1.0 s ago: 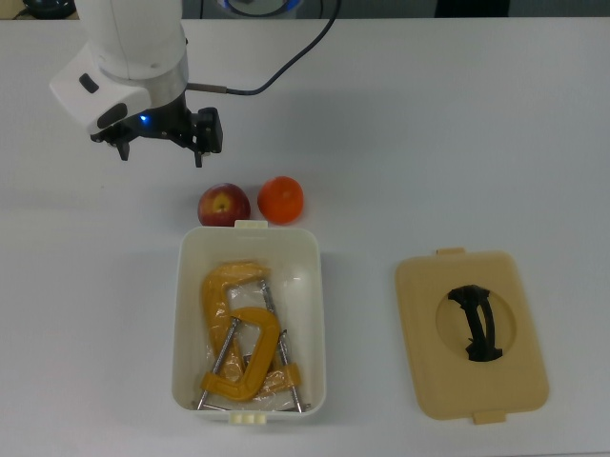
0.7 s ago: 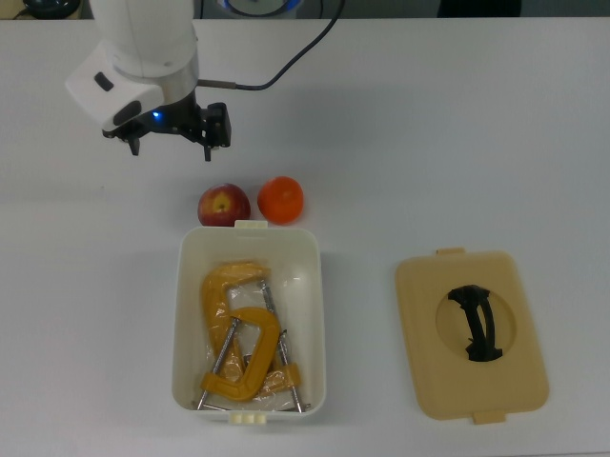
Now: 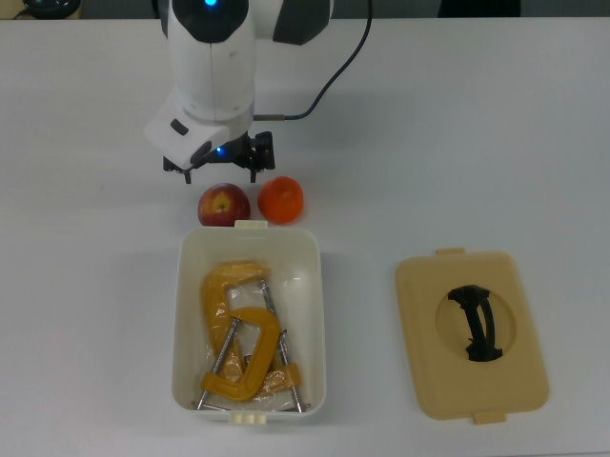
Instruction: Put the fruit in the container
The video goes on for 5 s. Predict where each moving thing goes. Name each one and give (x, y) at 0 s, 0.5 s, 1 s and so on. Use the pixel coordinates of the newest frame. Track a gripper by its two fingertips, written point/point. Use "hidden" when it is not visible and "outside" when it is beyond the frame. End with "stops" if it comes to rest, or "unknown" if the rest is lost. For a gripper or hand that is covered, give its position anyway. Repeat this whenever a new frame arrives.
red apple: (224, 208) (224, 208) (220, 212) (219, 207) (218, 244) (223, 290) (226, 284) (226, 284) (226, 284) (226, 284) (217, 287)
orange fruit: (280, 200) (280, 200) (280, 200) (280, 200) (280, 200) (280, 200) (280, 200) (280, 200) (281, 202) (283, 207) (259, 221)
gripper: (193, 180)/(251, 179) (197, 204)/(253, 202) (196, 210)/(246, 208) (192, 195)/(250, 195) (192, 236)/(252, 240) (199, 203)/(263, 206) (233, 178)/(291, 175) (256, 184)/(309, 178) (260, 196)/(304, 190) (261, 202)/(306, 197) (232, 206)/(285, 205)

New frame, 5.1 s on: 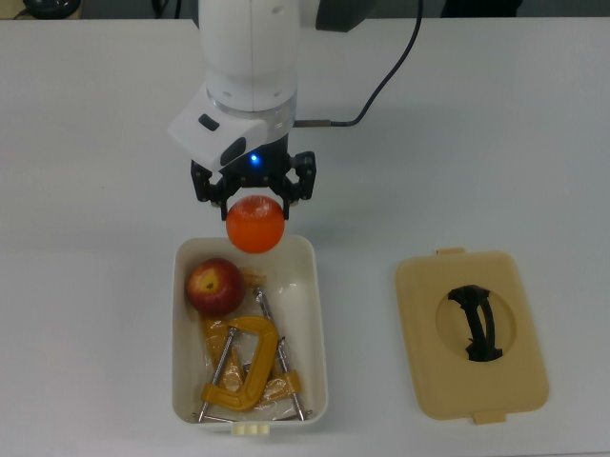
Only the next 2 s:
orange fruit: (255, 224) (289, 292) stops
gripper: (229, 214)/(283, 213) (210, 230)/(277, 234) (164, 177)/(232, 186) (168, 179)/(235, 187) (169, 182)/(235, 189)

